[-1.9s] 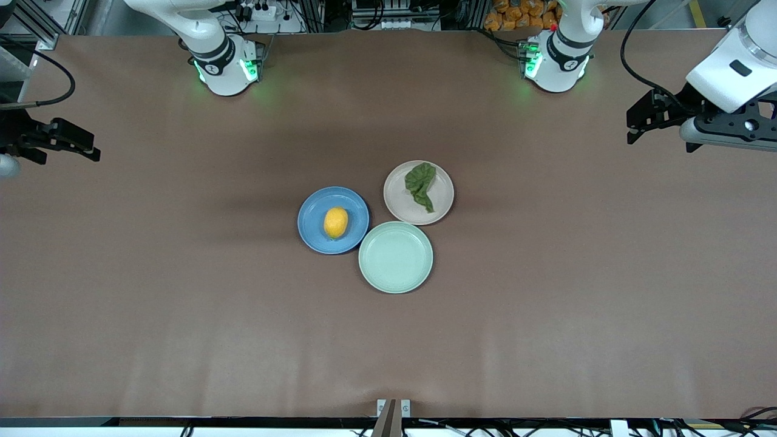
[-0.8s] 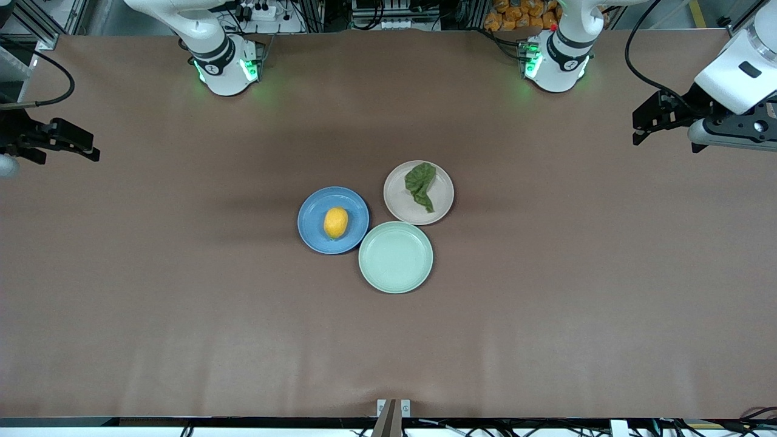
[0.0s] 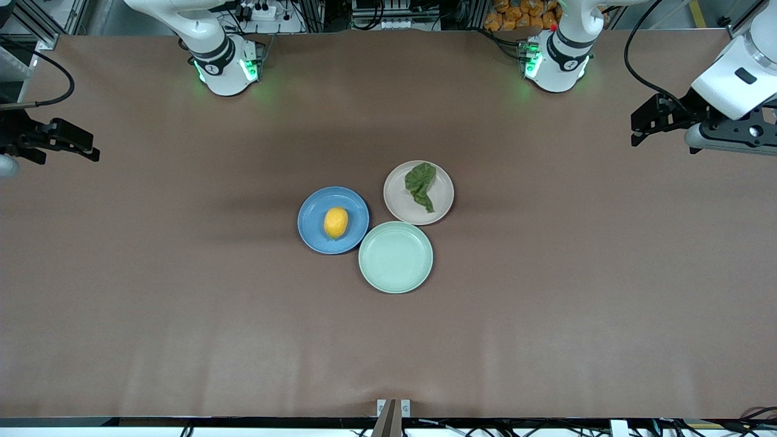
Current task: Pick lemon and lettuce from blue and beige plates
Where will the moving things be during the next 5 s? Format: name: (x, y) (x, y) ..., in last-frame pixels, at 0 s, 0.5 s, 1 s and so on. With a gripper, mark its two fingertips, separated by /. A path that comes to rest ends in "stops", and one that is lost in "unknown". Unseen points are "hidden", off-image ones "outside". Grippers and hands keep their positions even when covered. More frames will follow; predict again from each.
robot's left gripper: (635, 143)/(688, 149) (633, 143)/(687, 149) (628, 142)/(681, 149) (628, 141)/(680, 149) (627, 141)/(680, 149) (616, 141)/(668, 149) (580, 148)/(629, 156) (516, 168)/(560, 174) (451, 167)/(489, 171) (413, 173)/(446, 176) (405, 177)/(436, 182)
robot's right gripper: (47, 159)/(96, 157) (45, 159)/(95, 157) (45, 159)/(94, 157) (45, 159)/(94, 157) (44, 159)/(94, 157) (44, 159)/(94, 157) (45, 159)/(94, 157) (46, 159)/(95, 157) (49, 159)/(97, 156) (61, 158)/(110, 157) (101, 162)/(147, 162)

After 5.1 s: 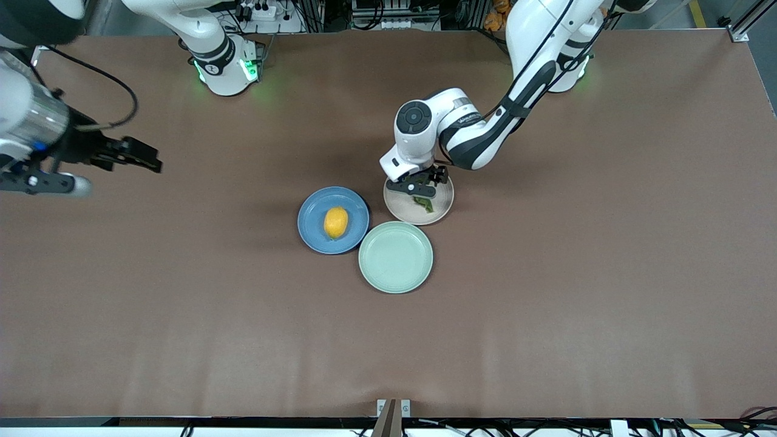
green lettuce leaf: (420, 186) (420, 186) (420, 188) (420, 191) (420, 196) (420, 201) hidden hidden hidden (541, 250) (559, 257)
robot's left gripper: (404, 178)/(434, 183) (405, 180)/(434, 185) (412, 185)/(421, 186) (406, 186)/(408, 186) (401, 188)/(402, 188) (409, 199)/(411, 199) (441, 227)/(443, 227) (486, 248)/(487, 248) (519, 259)/(520, 260) (532, 254)/(534, 254) (554, 258)/(555, 258)
robot's right gripper: (115, 166)/(159, 168) (185, 185)/(227, 189) (237, 202)/(276, 208) (269, 210)/(305, 219) (294, 219)/(327, 228) (313, 216)/(344, 225) (317, 217)/(347, 226) (323, 219)/(352, 227) (326, 218)/(353, 226) (331, 221)/(348, 225) (321, 221)/(339, 226)

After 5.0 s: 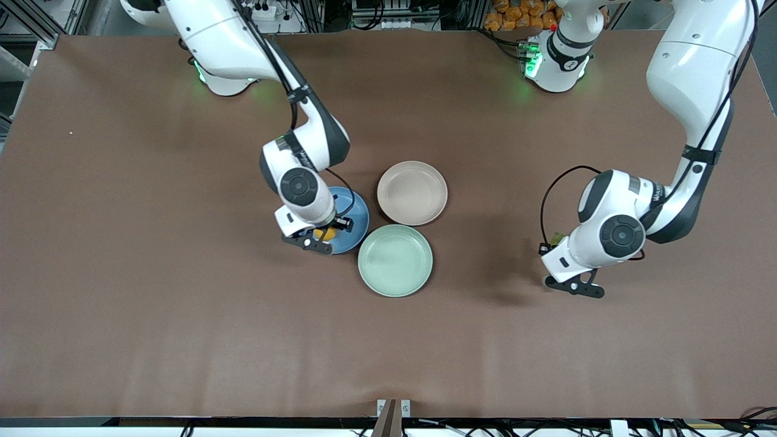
yellow lemon: (325, 228) (293, 239) (253, 242) (211, 240) (170, 238) (174, 231) (180, 231) (184, 236) stops
robot's left gripper: (555, 259)/(556, 259) (547, 258)/(566, 262) (549, 248)/(586, 253) (553, 231)/(591, 234) (564, 224)/(606, 227) (575, 203)/(621, 206) (585, 175)/(634, 180) (597, 167)/(649, 172) (601, 167)/(653, 172) (601, 167)/(653, 172) (592, 164)/(642, 171)
robot's right gripper: (320, 221)/(338, 227) (291, 232)/(311, 236) (248, 239)/(269, 241) (212, 244)/(234, 243) (162, 236)/(183, 233) (173, 227)/(192, 225) (176, 229)/(195, 228) (180, 236)/(198, 235) (181, 238)/(200, 236) (175, 239)/(205, 237) (170, 239)/(202, 237)

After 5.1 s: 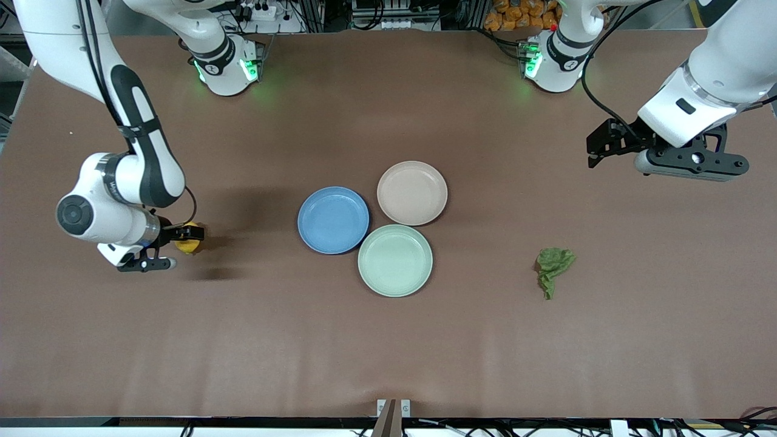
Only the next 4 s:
robot's right gripper: (168, 239)/(200, 237) (147, 240)/(181, 237) (122, 232)/(159, 229) (94, 200)/(134, 196) (68, 169)/(112, 168) (39, 145)/(88, 147) (25, 138)/(76, 140) (27, 156)/(78, 159) (27, 163)/(78, 165)

